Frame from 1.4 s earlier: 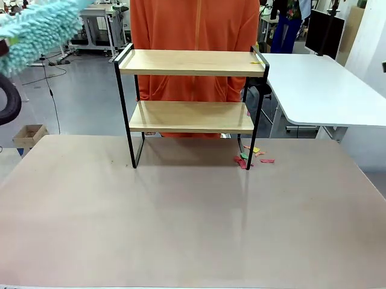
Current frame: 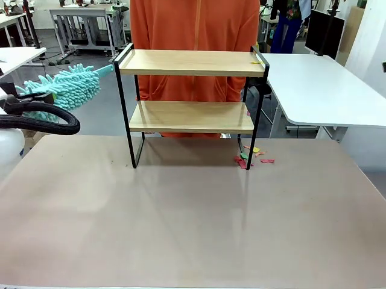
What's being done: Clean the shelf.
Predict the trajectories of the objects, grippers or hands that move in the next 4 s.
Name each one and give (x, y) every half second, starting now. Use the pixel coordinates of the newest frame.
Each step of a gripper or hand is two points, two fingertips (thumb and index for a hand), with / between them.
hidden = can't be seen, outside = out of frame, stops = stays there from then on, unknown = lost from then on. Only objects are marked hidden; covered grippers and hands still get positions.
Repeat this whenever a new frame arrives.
turquoise microfiber duster: (64, 92) (64, 92) (65, 92) (65, 92) (66, 92) (71, 94) (77, 96) (82, 94) (62, 110)
human hand: outside outside (104, 109)/(113, 116) (88, 71)/(104, 85) (88, 72)/(104, 86) (92, 72)/(107, 86) (96, 73)/(110, 87) (104, 73)/(116, 87) (85, 88)/(89, 97)
robot's left gripper: (55, 94)/(50, 94) (55, 94)/(50, 94) (55, 94)/(50, 94) (56, 94)/(50, 94) (55, 91)/(41, 90) (22, 56)/outside outside outside outside

